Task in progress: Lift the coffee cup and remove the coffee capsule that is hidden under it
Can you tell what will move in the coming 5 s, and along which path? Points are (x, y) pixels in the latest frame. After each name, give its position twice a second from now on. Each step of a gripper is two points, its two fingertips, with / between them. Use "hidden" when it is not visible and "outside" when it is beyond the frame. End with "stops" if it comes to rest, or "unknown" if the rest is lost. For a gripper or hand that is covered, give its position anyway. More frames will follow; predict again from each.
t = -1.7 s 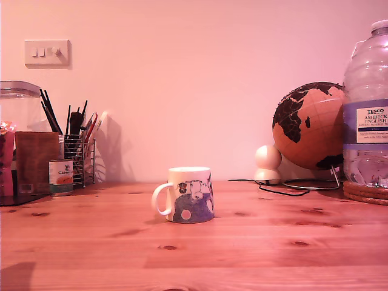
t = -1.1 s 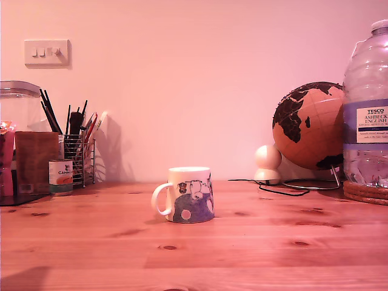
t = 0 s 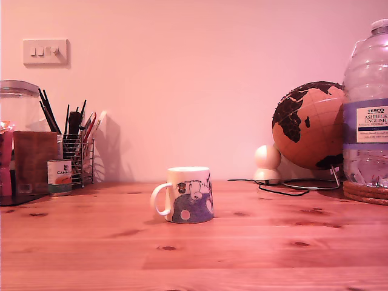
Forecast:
white and blue cartoon mug: (187, 195) (187, 195) (187, 195) (187, 195) (187, 195) (187, 195) (187, 194) (188, 194) (191, 182) (189, 170) (186, 159)
robot's left gripper: outside (39, 29)/(39, 28) (118, 80)/(129, 73) (150, 151)/(165, 151) (158, 169)/(173, 169) (160, 185)/(175, 186) (164, 193)/(174, 194) (170, 193)/(173, 194) (173, 182)/(177, 182) (178, 156)/(182, 156) (183, 134)/(186, 134)
robot's right gripper: outside (362, 20)/(365, 26) (324, 46)/(333, 53) (298, 77)/(308, 84) (295, 75)/(305, 81) (293, 72)/(303, 78) (293, 72)/(302, 78) (293, 72)/(302, 78) (289, 95)/(299, 101) (268, 126)/(278, 131) (236, 139)/(246, 144)

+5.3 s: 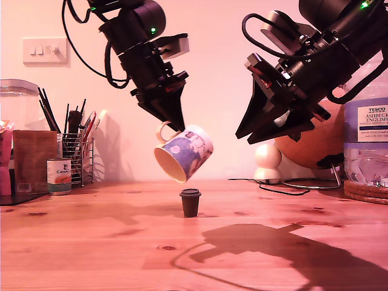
white and blue cartoon mug: (184, 152) (166, 154) (158, 154) (156, 154) (157, 154) (159, 153) (160, 152) stops
robot's left gripper: (182, 131)/(185, 131) (166, 132)/(169, 132) (156, 133)/(159, 132) (156, 133)/(159, 132) (157, 132)/(160, 132) (158, 131)/(162, 131) stops
robot's right gripper: (235, 139)/(245, 143) (215, 125)/(228, 131) (188, 148)/(206, 153) (172, 179)/(190, 183) (173, 187)/(191, 189) (173, 183)/(191, 185) (171, 179)/(190, 181) (173, 193)/(193, 195) (176, 204)/(196, 206) (181, 212)/(202, 217) (175, 208)/(186, 211)

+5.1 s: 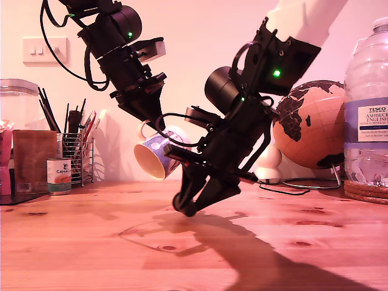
white and blue cartoon mug: (162, 152) (162, 151) (162, 151) (163, 150) (163, 150) (168, 146) (176, 139) (185, 131) (190, 126) (201, 120) (206, 120)
small dark coffee capsule: (184, 204) (240, 198) (307, 184) (317, 191) (327, 199) (332, 203) stops
robot's left gripper: (161, 130)/(164, 129) (161, 130)/(164, 129) (162, 129)/(165, 129) (163, 128)/(166, 128) (163, 128)/(166, 128) (163, 128)/(166, 128) (165, 126)/(169, 126) (179, 112)/(182, 110) (184, 105)/(187, 103) (197, 98)/(200, 96) (204, 97)/(207, 94)
robot's right gripper: (177, 209)/(189, 211) (240, 210)/(251, 210) (300, 194)/(311, 193) (324, 193)/(335, 191) (325, 195)/(337, 193) (324, 196)/(341, 194) (279, 153)/(280, 154) (242, 139)/(243, 140) (237, 138)/(238, 138) (230, 138)/(231, 138) (226, 134)/(227, 134)

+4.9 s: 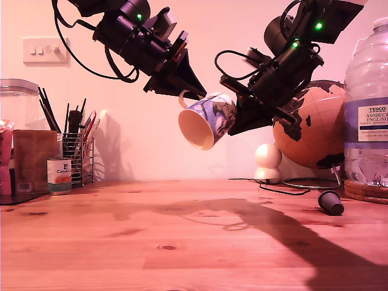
white and blue cartoon mug: (207, 120) (204, 121) (204, 119) (202, 119) (199, 120) (207, 123) (206, 148) (207, 166) (210, 167) (213, 167) (216, 167)
robot's left gripper: (204, 97)/(207, 94) (203, 97)/(206, 94) (203, 94)/(206, 92) (201, 95)/(204, 93) (199, 96)/(202, 94) (205, 99)/(209, 96) (207, 121)/(210, 120) (209, 142)/(212, 141) (210, 143)/(213, 142) (213, 148)/(216, 147) (216, 143)/(219, 142)
robot's right gripper: (227, 134)/(227, 135) (227, 137)/(228, 138) (228, 141)/(229, 141) (223, 135)/(224, 135) (221, 132)/(221, 132) (234, 144)/(235, 145) (265, 158)/(266, 159) (235, 161)/(236, 162) (232, 164)/(232, 164) (231, 164)/(232, 164) (239, 166)/(239, 166)

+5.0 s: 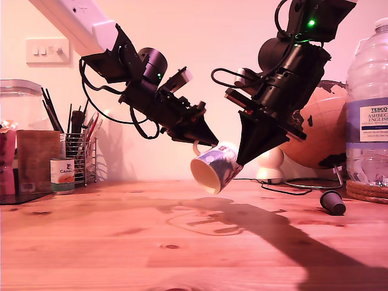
white and blue cartoon mug: (216, 167) (222, 156) (226, 156) (228, 150) (217, 104) (210, 84) (178, 36) (167, 64) (166, 95) (167, 142) (169, 166)
robot's left gripper: (216, 143)/(219, 142) (219, 132)/(222, 130) (225, 134)/(228, 133) (226, 126)/(229, 124) (214, 82)/(217, 80) (206, 58)/(210, 56) outside (156, 32)/(161, 30) (159, 71)/(164, 70) (162, 114)/(167, 113) (166, 131)/(171, 130)
robot's right gripper: (239, 166)/(239, 166) (261, 164)/(262, 164) (267, 161)/(267, 161) (265, 158)/(266, 159) (270, 160)/(270, 160) (271, 169)/(271, 169) (268, 175)/(268, 176) (258, 174)/(258, 174) (243, 175)/(243, 175) (244, 177)/(245, 177) (241, 176)/(241, 176)

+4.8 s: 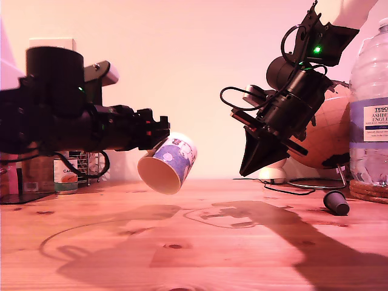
white and blue cartoon mug: (167, 163) (172, 171) (178, 179) (179, 180) (178, 178) (177, 176) (179, 172) (181, 171) (183, 173) (188, 176) (193, 179)
robot's left gripper: (162, 131)/(167, 131) (175, 139)/(180, 138) (177, 150)/(181, 150) (177, 151)/(181, 151) (175, 149)/(179, 149) (173, 148)/(177, 147) (172, 147)/(176, 146) (174, 147)/(178, 145) (176, 152)/(179, 150) (178, 158)/(181, 156) (182, 167)/(186, 165)
robot's right gripper: (241, 176)/(241, 176) (240, 175)/(241, 176) (236, 174)/(237, 174) (208, 171)/(209, 171) (184, 174)/(184, 175) (180, 193)/(181, 194) (181, 192)/(182, 193) (189, 192)/(189, 193) (192, 195)/(192, 195) (196, 199)/(196, 199) (196, 203)/(197, 203)

